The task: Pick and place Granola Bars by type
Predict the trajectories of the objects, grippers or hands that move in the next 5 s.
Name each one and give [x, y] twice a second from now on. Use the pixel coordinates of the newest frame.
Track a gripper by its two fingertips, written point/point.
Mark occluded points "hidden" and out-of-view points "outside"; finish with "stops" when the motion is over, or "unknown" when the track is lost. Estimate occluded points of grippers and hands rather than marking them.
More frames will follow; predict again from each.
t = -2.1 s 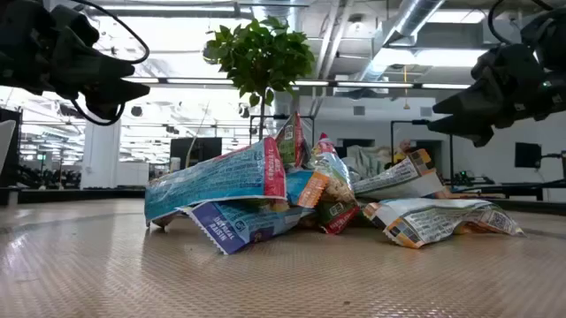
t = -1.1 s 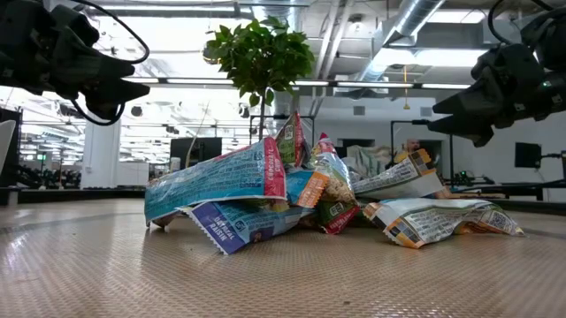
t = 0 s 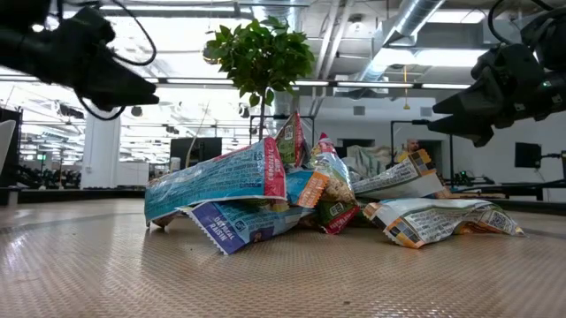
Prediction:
robot's left gripper: [161, 99]/[158, 89] [218, 93]/[210, 83] [243, 160]/[243, 159] [229, 210]/[231, 215] [248, 198]/[248, 200] [279, 134]/[279, 134] [292, 119]/[293, 119] [281, 142]/[281, 142] [282, 140]/[284, 142] [302, 113]/[297, 114] [216, 124]/[187, 117]

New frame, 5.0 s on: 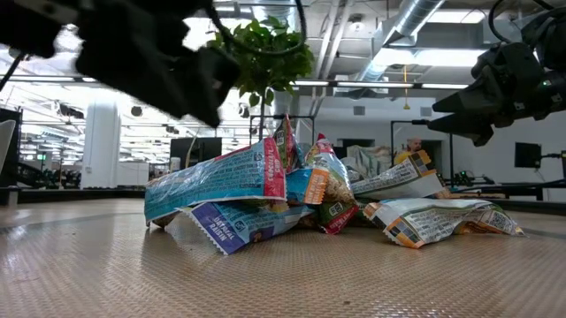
blue and red granola bar: [217, 181] [218, 181] [215, 185] [202, 139] [153, 78] [11, 22] hidden hidden hidden hidden hidden
robot's left gripper: [216, 124]/[187, 117] [201, 173]/[169, 173] [213, 211]/[184, 218] [206, 207]/[204, 208] [145, 90]/[143, 88] outside outside outside outside [222, 113]/[202, 112] [265, 138]/[248, 147]

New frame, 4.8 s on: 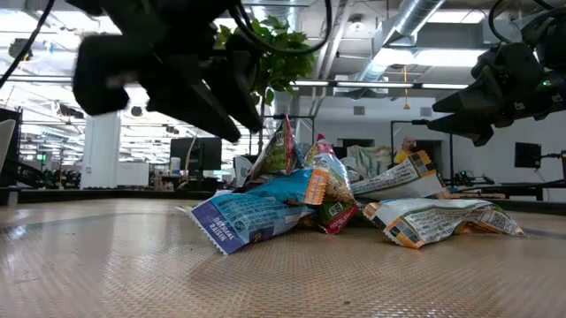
green and red granola bar: [274, 161] [274, 161] [275, 161] [277, 164] [271, 125] [266, 86] hidden hidden hidden hidden hidden
robot's left gripper: [260, 131]/[243, 139] [283, 141]/[268, 153] [287, 143]/[262, 159] [290, 161]/[264, 179] [283, 165]/[279, 168] [281, 104]/[278, 105] [87, 45]/[82, 41] outside outside outside outside

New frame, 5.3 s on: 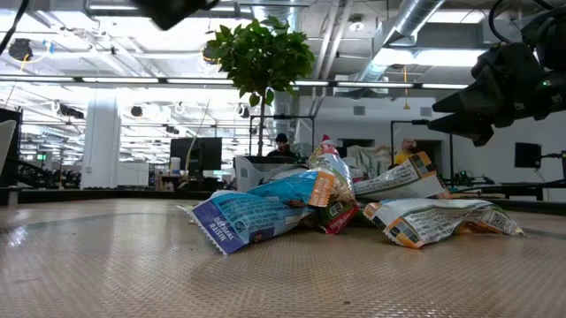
blue and red granola bar: [333, 185] [333, 185] [333, 185] [333, 185] [334, 185] [340, 186] [348, 175] [357, 164] [336, 120] [252, 16] hidden
robot's left gripper: [175, 14]/outside [312, 74]/[298, 68] [323, 127]/[305, 140] [315, 140]/[325, 129] [306, 154]/[323, 141] [326, 167]/[345, 152] [336, 167]/[350, 157] [345, 169]/[345, 169] [387, 94]/[388, 93] outside outside

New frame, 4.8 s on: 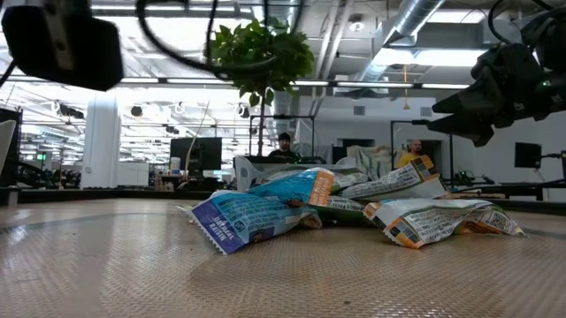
green and red granola bar: [313, 180] [313, 180] [313, 180] [313, 180] [313, 180] [313, 180] [313, 180] [312, 180] [311, 180] [308, 175] [210, 59]
robot's left gripper: outside outside outside outside [252, 36]/[242, 5] [326, 133]/[335, 123] [312, 161]/[325, 151] [309, 186]/[326, 178] [313, 192]/[326, 189] [324, 186]/[326, 185] [267, 82]/[266, 73]

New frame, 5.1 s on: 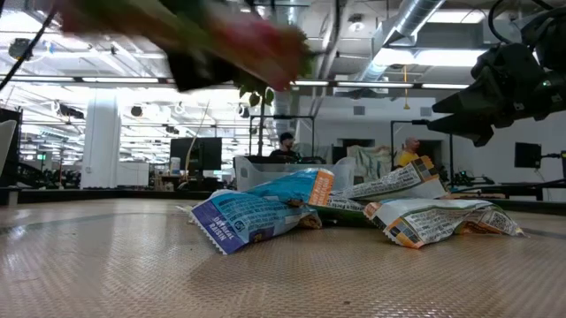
blue and orange granola bar: [272, 194] [272, 194] [272, 194] [272, 194] [272, 194] [272, 194] [272, 194] [272, 194] [274, 187] [289, 152] [304, 117]
robot's left gripper: [200, 37]/[197, 23] outside outside outside outside [208, 69]/[199, 34] [253, 171]/[238, 167] [257, 187]/[243, 190] [251, 215]/[238, 222] [266, 205]/[265, 206] [324, 99]/[325, 99]

